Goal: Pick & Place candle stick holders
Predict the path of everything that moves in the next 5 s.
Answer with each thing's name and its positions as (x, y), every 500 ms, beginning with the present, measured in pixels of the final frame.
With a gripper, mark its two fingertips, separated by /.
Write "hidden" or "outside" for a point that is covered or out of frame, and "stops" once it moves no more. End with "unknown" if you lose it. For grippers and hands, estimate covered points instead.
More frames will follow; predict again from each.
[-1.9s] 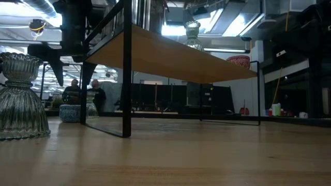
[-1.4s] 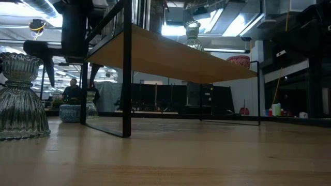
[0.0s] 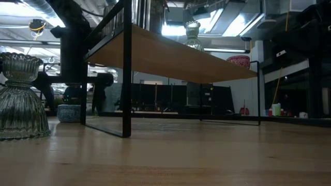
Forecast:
blue patterned candle holder: (69, 114) (69, 114) (69, 114) (68, 114) (69, 112) (73, 102) (80, 91) (96, 74) hidden hidden hidden
robot's left gripper: (58, 116)/(93, 113) (58, 116)/(92, 114) (60, 116)/(90, 114) (58, 116)/(87, 114) (59, 116)/(87, 114) (60, 103)/(87, 103) (72, 94)/(95, 91) (89, 76)/(108, 71) (110, 68)/(125, 62) (137, 64)/(149, 58) (154, 61)/(164, 54)

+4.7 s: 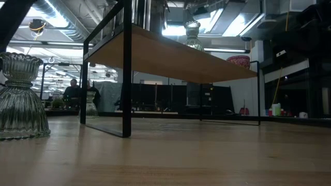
robot's left gripper: (147, 63)/(158, 56) (162, 57)/(171, 51) (178, 49)/(186, 43) (189, 59)/(196, 51) (185, 66)/(193, 55) (186, 66)/(193, 55) (184, 68)/(192, 58) (183, 68)/(192, 58) (183, 68)/(192, 58) (184, 69)/(193, 56) (180, 61)/(190, 48)

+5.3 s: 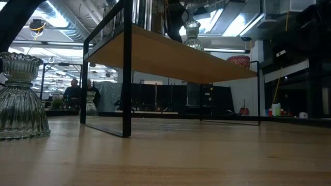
robot's left gripper: (174, 58)/(182, 47) (174, 57)/(178, 51) (174, 55)/(175, 54) (175, 55)/(175, 55) (180, 61)/(180, 61) (184, 62)/(184, 62) (189, 59)/(189, 59) (186, 65)/(186, 65) (192, 65)/(192, 65) (185, 68)/(185, 68) (192, 67)/(192, 67)

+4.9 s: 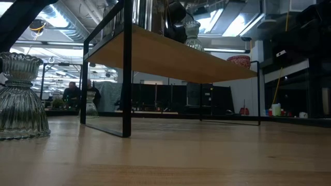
robot's left gripper: (191, 66)/(191, 66) (194, 65)/(194, 65) (190, 67)/(190, 67) (177, 62)/(177, 62) (162, 69)/(162, 69) (139, 70)/(139, 70) (116, 69)/(116, 69) (103, 66)/(103, 66) (91, 67)/(91, 67) (86, 68)/(91, 67) (86, 69)/(95, 69)

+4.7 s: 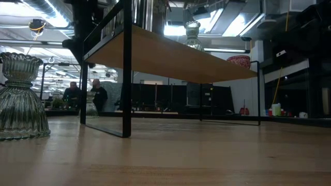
ribbed glass candlestick holder: (89, 105) (89, 105) (89, 105) (89, 105) (89, 105) (89, 105) (89, 105) (89, 105) (89, 105) (90, 101) (96, 92)
robot's left gripper: (85, 68)/(92, 68) (86, 69)/(96, 69) (80, 81)/(92, 81) (84, 85)/(100, 87) (86, 91)/(102, 93) (84, 93)/(98, 95) (85, 93)/(97, 95) (86, 93)/(96, 95) (87, 94)/(95, 94) (89, 93)/(96, 93) (93, 81)/(101, 80)

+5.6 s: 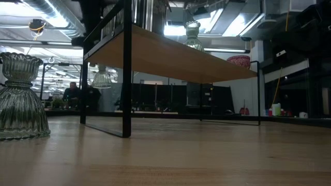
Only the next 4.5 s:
ribbed glass candlestick holder: (102, 76) hidden hidden hidden hidden (169, 34) (182, 38) (188, 41) (190, 43) (192, 46)
robot's left gripper: (99, 64)/(106, 63) (113, 58)/(120, 57) (126, 49)/(132, 47) (134, 42)/(139, 39) (157, 36)/(161, 32) (172, 27)/(175, 24) (182, 28)/(183, 24) (187, 31)/(188, 27) (189, 34)/(190, 30) (193, 39)/(194, 35)

